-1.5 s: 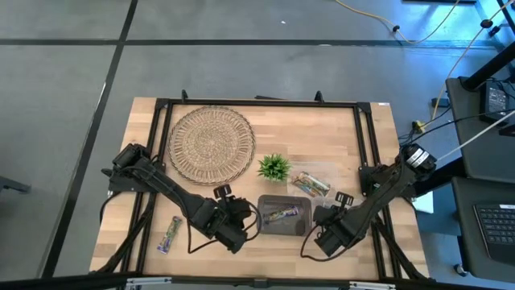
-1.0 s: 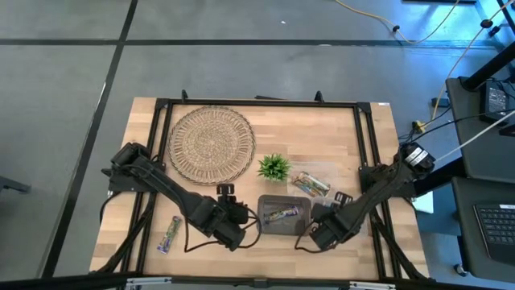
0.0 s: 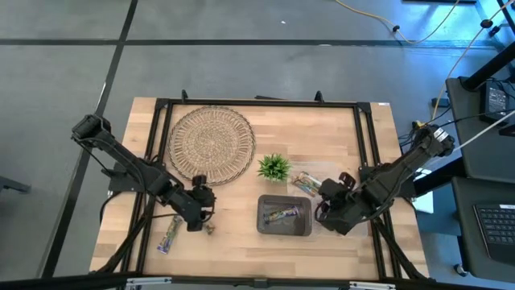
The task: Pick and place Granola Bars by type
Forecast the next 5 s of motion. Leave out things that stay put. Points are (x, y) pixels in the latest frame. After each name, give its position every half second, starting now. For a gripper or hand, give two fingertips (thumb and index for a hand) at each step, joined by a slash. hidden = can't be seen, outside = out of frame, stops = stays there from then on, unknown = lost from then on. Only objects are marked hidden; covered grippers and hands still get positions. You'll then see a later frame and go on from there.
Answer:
blue granola bar: (203, 222) hidden hidden hidden hidden hidden hidden (255, 203) (259, 203) stops
robot's left gripper: (215, 202)/(214, 213) (212, 208)/(209, 222) (204, 210)/(199, 223) (202, 215)/(196, 227) (201, 215)/(194, 227) (199, 220)/(196, 226) (211, 221)/(210, 226) (249, 206)/(248, 211) (261, 202)/(261, 207) stops
robot's right gripper: (319, 204)/(324, 196) (315, 206)/(320, 198) (311, 207)/(316, 198) (308, 207)/(312, 199) (307, 208)/(312, 200) (307, 208)/(312, 200) (290, 217)/(291, 206) (281, 213)/(283, 194) (266, 214)/(266, 191) (255, 214)/(254, 193) (254, 207)/(254, 197)

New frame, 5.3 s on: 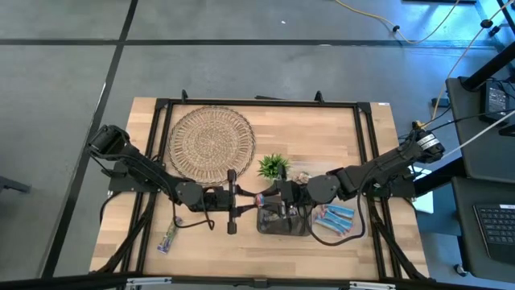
blue granola bar: (259, 200) (261, 198) (291, 201) hidden hidden hidden hidden hidden hidden (337, 219) (337, 219)
purple and blue granola bar: (170, 234) (170, 234) (170, 234) (170, 234) (170, 234) (170, 234) (170, 234) (170, 234) (169, 233) (197, 220) (226, 206)
robot's left gripper: (262, 197)/(262, 204) (254, 189)/(258, 204) (237, 192)/(239, 205) (210, 201)/(215, 210) (189, 207)/(198, 215) (173, 222)/(183, 228) (168, 225)/(179, 230) (169, 224)/(179, 230) (174, 223)/(180, 228) (196, 225)/(199, 228) (232, 198)/(234, 204)
robot's right gripper: (254, 207)/(254, 198) (256, 206)/(255, 197) (285, 208)/(286, 201) (328, 216)/(331, 210) (336, 218)/(338, 213) (334, 220)/(337, 213) (333, 222)/(337, 212) (333, 222)/(336, 212) (334, 224)/(338, 214) (316, 218)/(319, 208) (280, 212)/(281, 199)

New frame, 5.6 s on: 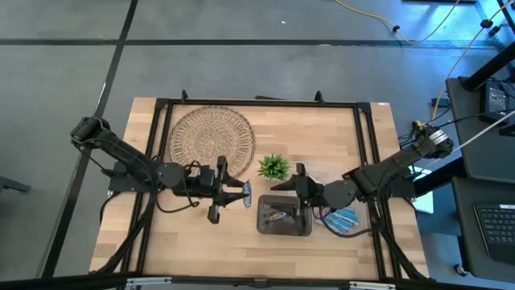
purple and blue granola bar: (247, 194) (249, 191) (250, 187) (253, 188) (256, 191) (262, 198) (275, 214) (280, 218) (281, 221) stops
robot's left gripper: (250, 187)/(249, 194) (253, 182)/(252, 189) (252, 180)/(252, 187) (253, 180)/(252, 187) (254, 181)/(252, 195) (237, 195)/(237, 206) (215, 193)/(218, 202) (215, 192)/(217, 201) (218, 196)/(219, 206) (214, 174)/(212, 185) (195, 145)/(195, 156)
robot's right gripper: (270, 205)/(271, 190) (253, 204)/(255, 183) (248, 198)/(250, 184) (248, 195)/(249, 188) (249, 194)/(250, 187) (266, 210)/(267, 205) (281, 223)/(282, 218) (286, 224)/(287, 219) (287, 226)/(288, 219) (288, 200)/(289, 191) (304, 176)/(304, 167)

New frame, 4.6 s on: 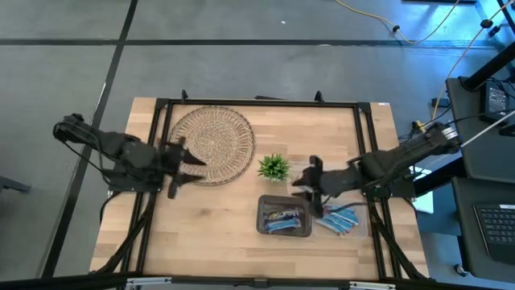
robot's left gripper: (208, 167)/(207, 179) (193, 143)/(194, 153) (192, 141)/(193, 150) (200, 146)/(201, 154) (202, 145)/(204, 153) (201, 141)/(203, 148) stops
robot's right gripper: (291, 195)/(292, 186) (309, 170)/(309, 162) (324, 159)/(324, 152) (332, 157)/(332, 150) (337, 154)/(337, 147) (330, 157)/(330, 150) (325, 158)/(325, 151) stops

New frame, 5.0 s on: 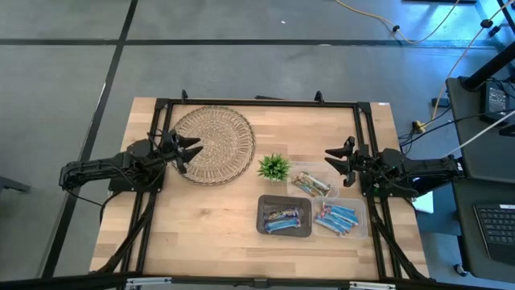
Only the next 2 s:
human hand: outside outside (493, 256)/(476, 251) (482, 244)/(464, 240) (481, 243)/(464, 240)

